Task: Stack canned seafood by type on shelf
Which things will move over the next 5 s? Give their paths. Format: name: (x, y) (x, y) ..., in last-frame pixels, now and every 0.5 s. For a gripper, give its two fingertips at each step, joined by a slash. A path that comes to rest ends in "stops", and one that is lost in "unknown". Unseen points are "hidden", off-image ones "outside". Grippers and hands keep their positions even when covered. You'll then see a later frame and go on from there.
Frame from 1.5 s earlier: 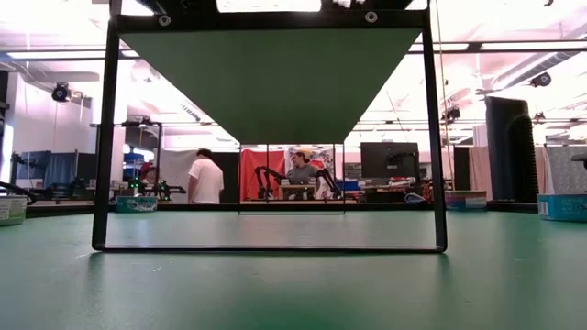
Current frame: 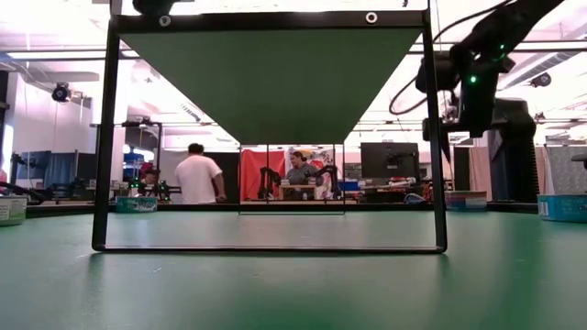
blue and pink salmon can: (465, 201) (465, 201) (456, 199) (406, 192) (367, 192) (352, 192) (349, 192) (350, 192) (353, 188) (363, 166) hidden
left gripper: outside (92, 93)/(131, 114) (73, 152)/(114, 164) (76, 159)/(116, 166) (107, 137)/(134, 145) (145, 86)/(160, 109) (178, 90)/(177, 103) (181, 106)/(173, 117) (184, 109)/(175, 120) (181, 96)/(177, 106) (178, 81)/(174, 91)
right gripper: (445, 161)/(449, 165) (448, 178)/(461, 186) (439, 185)/(454, 188) (412, 150)/(419, 151) (377, 139)/(385, 143) (356, 170)/(366, 178) (353, 188)/(357, 198) (345, 172)/(350, 176) (349, 176)/(356, 185) (365, 161)/(365, 171) (365, 141)/(366, 150)

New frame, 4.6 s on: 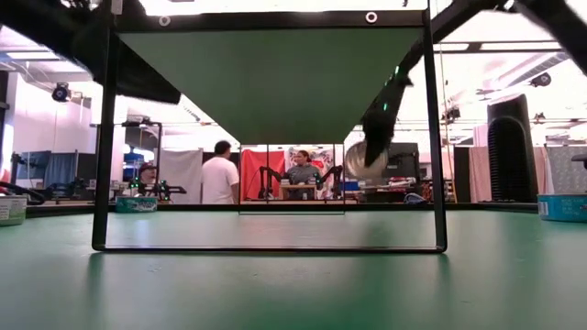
black metal-framed shelf: (272, 119) (272, 119) (272, 119) (272, 119) (268, 119) (247, 119) (212, 119) (213, 119) (218, 120) (223, 120) (248, 120)
left gripper: (181, 93)/(177, 103) (177, 78)/(173, 88) (173, 62)/(169, 74) (170, 46)/(165, 60) (171, 46)/(165, 60) (172, 48)/(164, 62) (159, 58)/(150, 70) (129, 75)/(124, 86) (142, 84)/(142, 98) (155, 93)/(160, 110) (178, 105)/(185, 122)
right gripper: (369, 158)/(367, 168) (364, 136)/(365, 145) (358, 115)/(364, 123) (353, 93)/(362, 101) (344, 99)/(355, 109) (337, 108)/(350, 117) (333, 107)/(350, 105) (336, 107)/(358, 88) (335, 100)/(354, 90) (335, 94)/(351, 92) (365, 103)/(379, 107)

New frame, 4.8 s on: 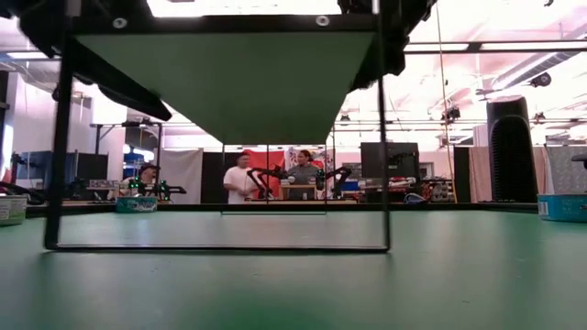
black metal-framed shelf: (226, 120) (282, 121) (337, 121) (349, 121) (349, 121) (349, 121) (349, 121) (346, 122) (308, 134) (315, 137) (321, 140)
left gripper: (163, 99)/(171, 117) (201, 115)/(206, 129) (238, 131)/(242, 140) outside outside outside (131, 44)/(159, 117) (238, 156)/(229, 174) (264, 192)/(257, 197) (266, 194)/(259, 201) (267, 195)/(260, 204)
right gripper: (335, 90)/(349, 93) (411, 122)/(426, 127) (487, 154)/(503, 160) outside outside outside outside outside outside outside outside

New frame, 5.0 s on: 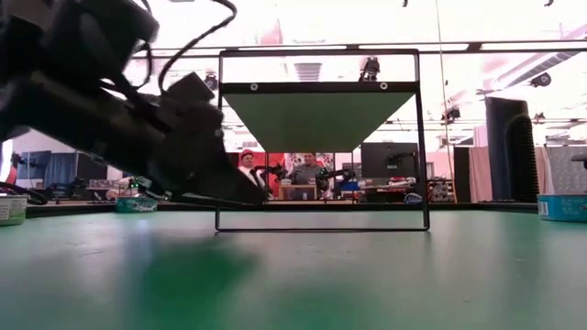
left gripper: (267, 195)/(260, 204) outside outside outside outside outside outside outside outside outside (176, 11)/(172, 133)

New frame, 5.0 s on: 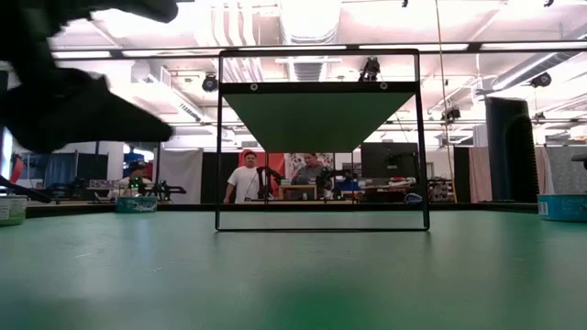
left gripper: (176, 11)/(172, 133) (269, 48)/(235, 130) outside outside outside outside outside outside outside outside outside

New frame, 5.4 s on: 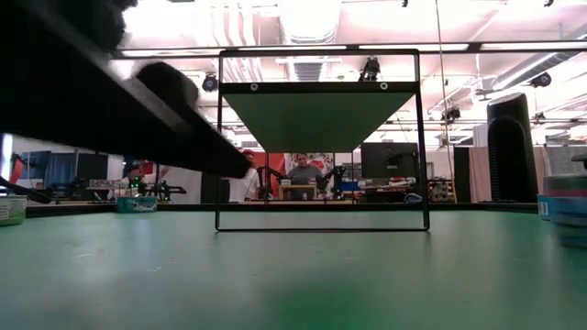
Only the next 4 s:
blue and pink salmon can: (580, 211) (567, 212) hidden hidden hidden hidden hidden hidden (541, 225)
left gripper: (246, 172)/(251, 162) (330, 132)/(323, 166) outside outside outside outside outside outside (585, 220)/(493, 242)

